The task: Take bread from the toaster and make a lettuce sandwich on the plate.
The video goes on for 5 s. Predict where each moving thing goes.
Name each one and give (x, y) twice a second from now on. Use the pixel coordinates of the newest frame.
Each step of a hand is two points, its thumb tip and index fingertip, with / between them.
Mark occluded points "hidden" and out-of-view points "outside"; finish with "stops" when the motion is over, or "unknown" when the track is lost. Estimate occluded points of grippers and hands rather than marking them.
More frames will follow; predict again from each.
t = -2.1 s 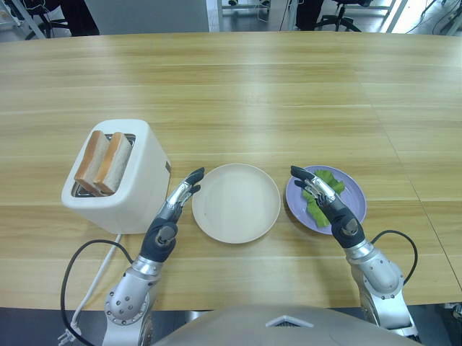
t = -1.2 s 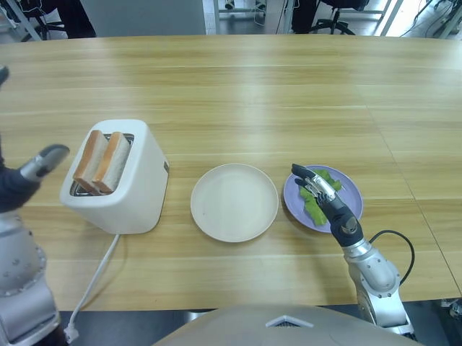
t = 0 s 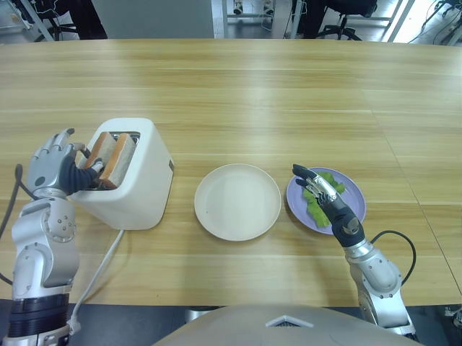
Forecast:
bread slice: (99, 163) (87, 140) (92, 120) (206, 126) (240, 177) (242, 206) stops
bread slice: (115, 164) (115, 164) (115, 164) hidden (115, 164) (115, 164) (115, 164) (115, 164) (115, 164) (116, 162) (119, 155)
green lettuce leaf: (323, 196) (323, 196) (323, 196) (323, 196) (323, 196) (323, 196) (323, 196) (325, 192) (312, 180) (286, 159) (250, 169)
left robot hand: (100, 163)/(90, 155) (82, 129)/(72, 121) (82, 99)/(73, 91) (200, 101)/(198, 89) (245, 156)/(242, 151) (242, 191)/(235, 184) (236, 174)/(224, 154) (198, 145)/(178, 102) (146, 148)/(108, 100) (126, 166)/(82, 139) (139, 156)/(109, 138)
right robot hand: (353, 224)/(293, 166) (352, 225)/(292, 165) (349, 222)/(294, 164) (328, 202)/(312, 154) (312, 200)/(320, 158) (314, 208)/(323, 173) (319, 218)/(324, 184) (330, 206)/(324, 190) (321, 186)/(315, 175) (299, 158)/(293, 145) (263, 166)/(255, 153)

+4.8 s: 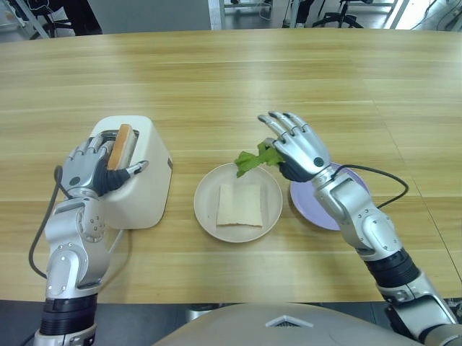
bread slice: (240, 206) (240, 206) (238, 217) (237, 223) (237, 223) (237, 226) (237, 226) (235, 227) (238, 218) (240, 220) (236, 213)
bread slice: (119, 159) (118, 147) (111, 97) (139, 81) (216, 169) (238, 209) (237, 216) (233, 220) (235, 212) (238, 214) (235, 207)
green lettuce leaf: (260, 158) (231, 191) (233, 206) (234, 216) (234, 216) (235, 218) (235, 219) (235, 220) (237, 212) (240, 213) (236, 208)
beige plate: (238, 203) (238, 203) (238, 210) (238, 215) (238, 215) (241, 218) (241, 218) (240, 220) (240, 215) (243, 216) (238, 210)
left robot hand: (147, 163)/(111, 143) (121, 143)/(103, 129) (101, 95)/(76, 78) (119, 82)/(93, 64) (198, 163)/(184, 153) (225, 199)/(214, 193) (226, 207)/(216, 200) (216, 172)/(180, 124) (179, 163)/(165, 128) (216, 278)/(220, 274) (208, 272)/(214, 261)
right robot hand: (273, 155)/(266, 142) (243, 187)/(235, 175) (242, 215)/(235, 185) (248, 212)/(245, 165) (281, 239)/(268, 168) (275, 284)/(249, 221) (262, 282)/(239, 231) (256, 278)/(238, 231) (252, 218)/(248, 208) (279, 287)/(272, 285) (276, 280)/(268, 271)

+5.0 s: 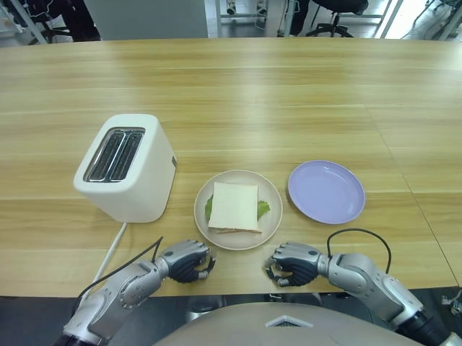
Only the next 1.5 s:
bread slice: (236, 213) (233, 177) (228, 156) (233, 156)
bread slice: (235, 207) (232, 174) (228, 154) (233, 154)
green lettuce leaf: (236, 208) (232, 175) (229, 154) (233, 154)
beige plate: (238, 210) (235, 173) (231, 153) (235, 153)
purple plate: (326, 192) (314, 184) (318, 185) (320, 187)
left robot hand: (208, 272)/(214, 261) (223, 223)/(228, 213) (210, 180)/(214, 169) (116, 188)/(159, 130)
right robot hand: (276, 280)/(268, 271) (250, 228)/(245, 218) (245, 180)/(240, 169) (357, 158)/(299, 120)

